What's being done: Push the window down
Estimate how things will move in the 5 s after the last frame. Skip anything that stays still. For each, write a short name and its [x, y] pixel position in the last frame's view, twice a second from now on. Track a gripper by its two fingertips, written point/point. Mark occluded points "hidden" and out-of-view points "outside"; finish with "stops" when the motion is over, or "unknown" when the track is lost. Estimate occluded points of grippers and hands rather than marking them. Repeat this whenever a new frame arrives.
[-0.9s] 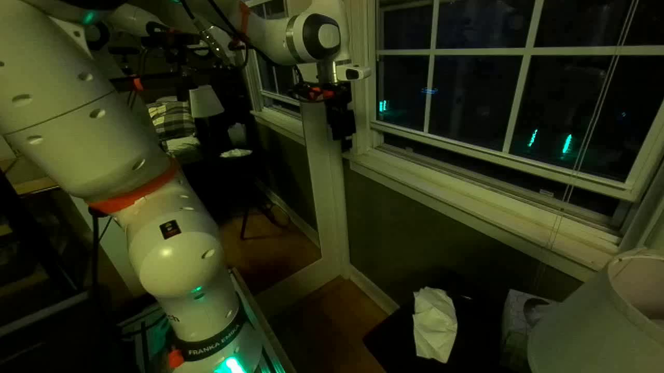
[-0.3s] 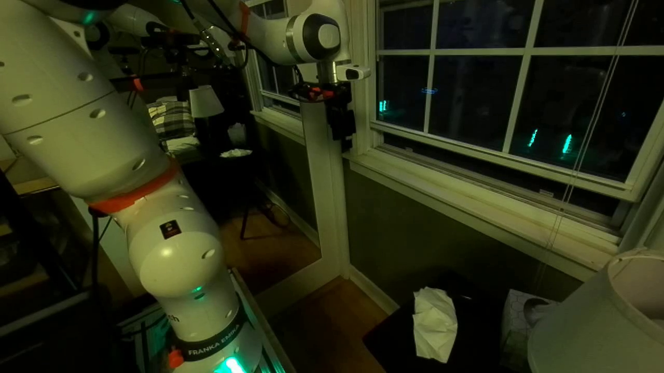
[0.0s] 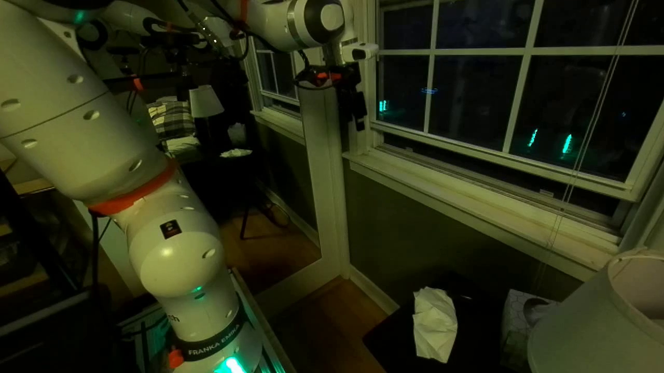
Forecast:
white-framed window sash: [508, 77] [508, 77] [508, 77] [508, 77] [508, 77] [508, 77] [508, 77] [508, 78] [508, 80] [508, 86] [506, 95]
gripper: [362, 130]/[351, 122] [402, 62]/[387, 58] outside outside outside outside outside outside outside outside outside

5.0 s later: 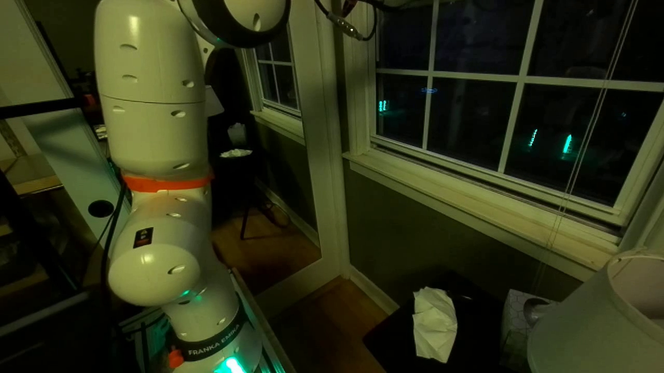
gripper: outside outside outside outside outside outside outside outside outside outside [492, 11]/[458, 22]

